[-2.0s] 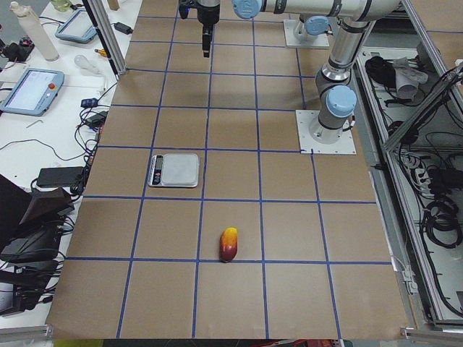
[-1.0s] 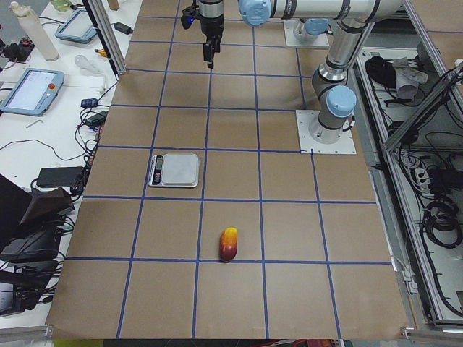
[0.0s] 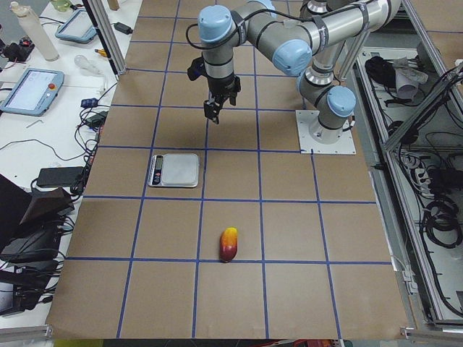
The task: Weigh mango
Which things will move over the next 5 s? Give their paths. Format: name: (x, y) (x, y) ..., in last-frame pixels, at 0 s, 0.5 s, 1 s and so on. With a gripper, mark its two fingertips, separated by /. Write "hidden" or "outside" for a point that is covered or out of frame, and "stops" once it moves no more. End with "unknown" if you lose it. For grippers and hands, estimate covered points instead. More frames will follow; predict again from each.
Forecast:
red-yellow mango: (229, 244) (229, 244) (229, 244) (229, 244) (229, 244) (229, 244) (229, 244) (229, 244) (228, 243) (224, 236) (207, 210)
black two-finger gripper: (217, 124)/(234, 106) (213, 167)/(234, 154) (208, 211)/(235, 202) (210, 228)/(237, 227) (212, 238)/(239, 240) (214, 244)/(241, 246) (216, 248)/(241, 250) (218, 248)/(239, 251) (218, 247)/(238, 249) (215, 240)/(233, 241) (199, 214)/(216, 214)

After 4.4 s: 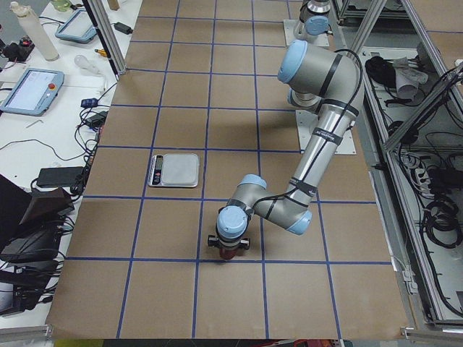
red-yellow mango: (228, 242) (211, 216) (195, 189) (181, 168) (179, 167) stops
black two-finger gripper: (218, 247)/(237, 248) (202, 220)/(220, 221) (186, 194)/(204, 193) (173, 172)/(189, 171) (171, 172)/(188, 170) (169, 172)/(186, 169) (167, 172)/(186, 168) (166, 171)/(187, 167) (165, 168)/(189, 164) (178, 144)/(202, 138) (191, 119)/(214, 109)

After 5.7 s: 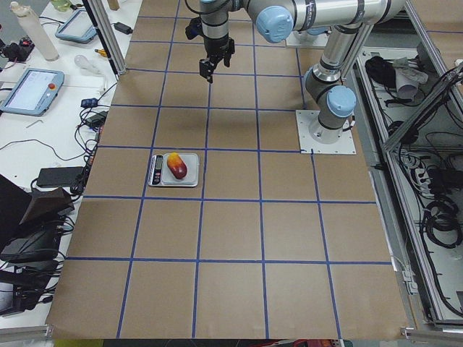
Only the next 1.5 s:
black two-finger gripper: (211, 83)/(227, 67) (212, 67)/(223, 51) (213, 58)/(218, 43) (213, 54)/(214, 40)

